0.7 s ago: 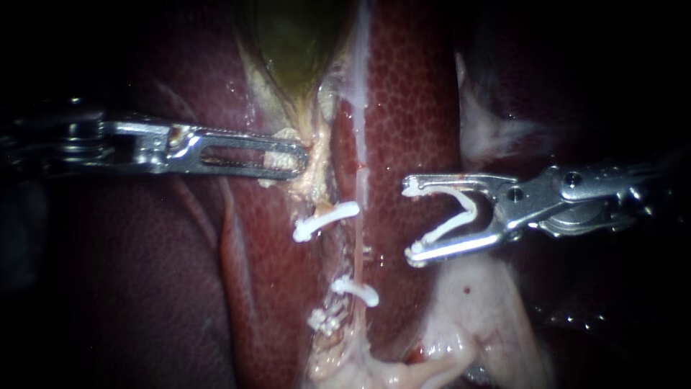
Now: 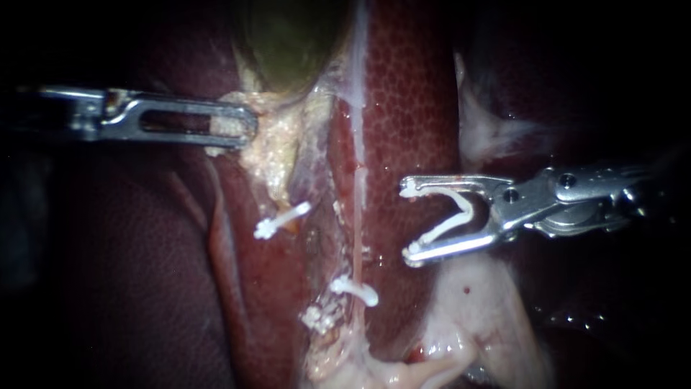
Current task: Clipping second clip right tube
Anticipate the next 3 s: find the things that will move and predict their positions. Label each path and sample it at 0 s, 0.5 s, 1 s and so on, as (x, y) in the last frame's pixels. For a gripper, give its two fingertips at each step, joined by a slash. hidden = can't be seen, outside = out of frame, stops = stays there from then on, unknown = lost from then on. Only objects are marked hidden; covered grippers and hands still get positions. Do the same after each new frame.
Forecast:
white surgical clip: (438, 218) (432, 226) (406, 250) (380, 262) (362, 270) (358, 269) (354, 268)
white surgical clip: (281, 220) (261, 216) stops
left gripper: (258, 121)/(254, 129) (234, 115)/(230, 122) (236, 115)/(231, 123) stops
right gripper: (401, 185)/(404, 258) (394, 193)/(398, 266) (373, 223)/(374, 286) (349, 240)/(349, 296) (331, 254)/(331, 299) (326, 261)/(326, 289) (321, 268)/(321, 279)

